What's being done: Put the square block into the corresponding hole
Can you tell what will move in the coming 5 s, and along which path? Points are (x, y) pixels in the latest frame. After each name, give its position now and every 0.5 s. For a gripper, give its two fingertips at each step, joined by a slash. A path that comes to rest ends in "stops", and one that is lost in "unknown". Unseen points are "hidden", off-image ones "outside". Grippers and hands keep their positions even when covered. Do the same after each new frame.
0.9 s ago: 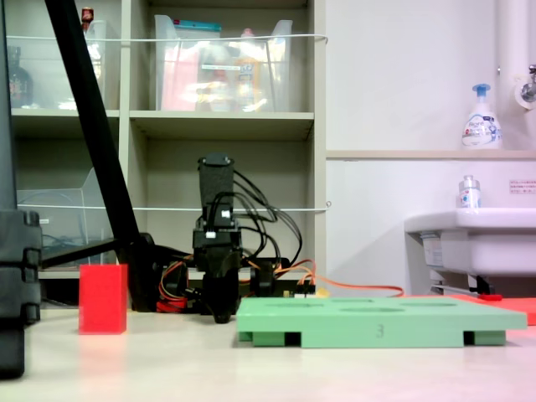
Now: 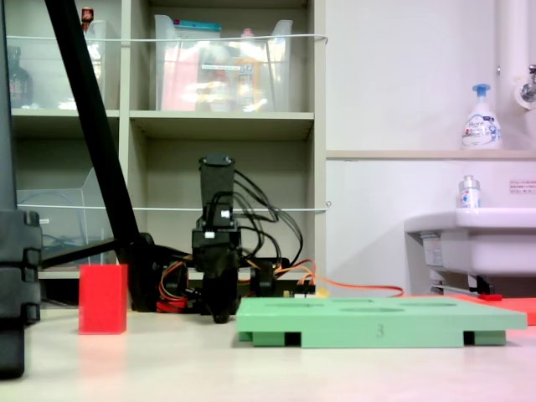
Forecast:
red square block: (103, 299) (103, 299) (103, 299) (103, 299) (103, 299) (103, 299) (113, 297) (128, 281) (214, 228) (307, 223) (324, 252)
black robot gripper: (219, 319)/(222, 322) (145, 296)/(198, 312) (150, 192)/(203, 200) (108, 214)/(181, 232) (67, 237)/(159, 265) (48, 259)/(152, 293) (68, 288)/(148, 302) (101, 280)/(158, 281) (190, 229)/(241, 227) (284, 227)/(331, 224) (301, 252)/(349, 253)

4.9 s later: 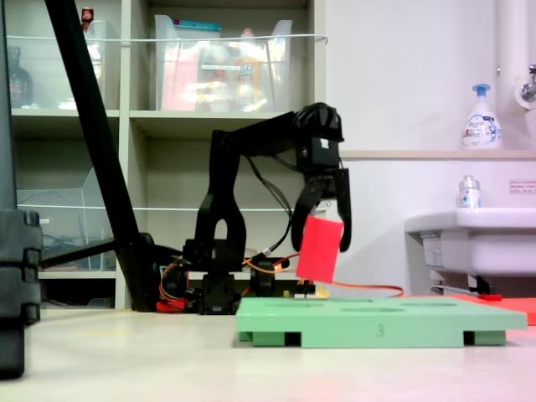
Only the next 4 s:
red square block: (319, 250) (341, 264) (353, 274) (357, 286) (353, 293) stops
black robot gripper: (296, 250)/(344, 250) (318, 263)/(366, 264) (330, 272)/(378, 274) (334, 283)/(382, 286) (318, 278)/(382, 295) (299, 233)/(380, 261) (262, 126)/(285, 136) (235, 180)/(241, 184) (211, 277)/(216, 280)

